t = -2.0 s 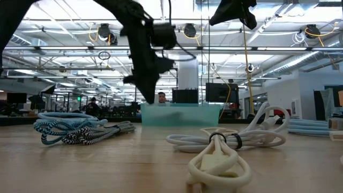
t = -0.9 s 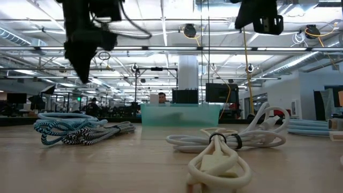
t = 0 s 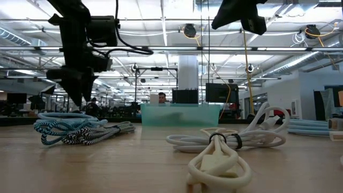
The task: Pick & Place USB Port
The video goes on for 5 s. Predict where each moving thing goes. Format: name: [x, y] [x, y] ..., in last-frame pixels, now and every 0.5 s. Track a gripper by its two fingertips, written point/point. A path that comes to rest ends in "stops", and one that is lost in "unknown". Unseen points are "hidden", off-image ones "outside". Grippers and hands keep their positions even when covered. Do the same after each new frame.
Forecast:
light blue coiled cable: [70, 121] [70, 121] [63, 120] [81, 118] [97, 110] [142, 70] [176, 79] [174, 86] [184, 89] [189, 93] [191, 94]
robot's left gripper: [89, 102]/[80, 106] [89, 112]/[76, 115] [92, 127]/[80, 131] [84, 127]/[84, 127] [73, 124]/[74, 124] [132, 77]/[133, 76] [163, 92]/[163, 92] [162, 96]/[163, 96] [171, 108]/[171, 108] [177, 102]/[178, 102] [176, 103]/[177, 103]
robot's right gripper: [216, 26]/[216, 26] [209, 33]/[209, 33] [204, 35]/[204, 35] [205, 34]/[205, 34] [204, 33]/[204, 33] [200, 31]/[200, 31] [215, 28]/[215, 28] [232, 29]/[232, 29] [229, 33]/[229, 33] stops

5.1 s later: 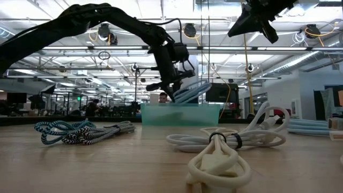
light blue coiled cable: [192, 94] [194, 100] [194, 101] [193, 106] [193, 110] [192, 112] stops
robot's left gripper: [178, 102]/[179, 102] [177, 103]/[181, 101] [177, 103]/[181, 101] [172, 114]/[178, 112] [178, 105]/[186, 102] [177, 101]/[185, 99] [179, 82]/[185, 78] [182, 51]/[182, 51] [164, 40]/[164, 40] [152, 19]/[152, 19] [133, 26]/[133, 26]
robot's right gripper: [229, 33]/[229, 33] [229, 33]/[229, 33] [229, 33]/[229, 33] [229, 30]/[229, 30] [228, 29]/[228, 29] [228, 29]/[228, 29] [227, 28]/[227, 28] [228, 27]/[228, 27] [243, 37]/[243, 37] [245, 44]/[245, 44] [238, 49]/[238, 49]

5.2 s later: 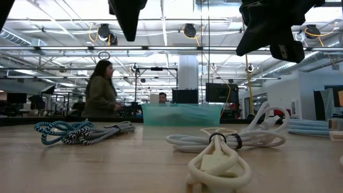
black and white braided cable: [98, 133] [98, 133] [98, 133] [98, 133] [112, 122] [132, 105] hidden hidden hidden hidden hidden
teal and black braided cable: [64, 131] [64, 131] [64, 131] [64, 131] [59, 130] [53, 128] stops
robot's left gripper: [124, 39]/[124, 38] [120, 77]/[120, 77] [142, 85]/[143, 85] [114, 105]/[131, 99] [101, 139]/[108, 139] [180, 38]/[181, 37] outside outside outside outside [170, 1]/outside
robot's right gripper: [241, 49]/[241, 49] [243, 13]/[243, 13] outside outside outside outside outside outside outside outside [321, 16]/[322, 17]

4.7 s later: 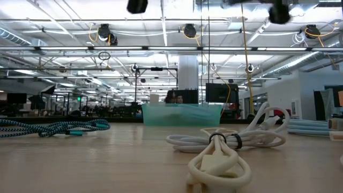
robot's left gripper: outside [170, 1]/outside [170, 2]/outside [169, 2]/outside [170, 2]/outside [170, 1]/outside outside outside [170, 0]/outside [170, 1]/outside outside
robot's right gripper: outside/[228, 1] outside outside outside outside outside outside outside outside outside outside

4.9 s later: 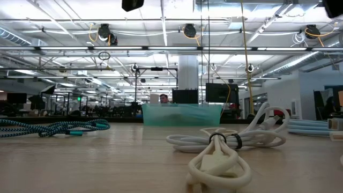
robot's left gripper: outside [122, 30]/[123, 22] [51, 90]/[49, 87] [26, 115]/[14, 111] [13, 144]/outside [17, 145]/[16, 146] [150, 40]/[150, 39] outside outside outside outside

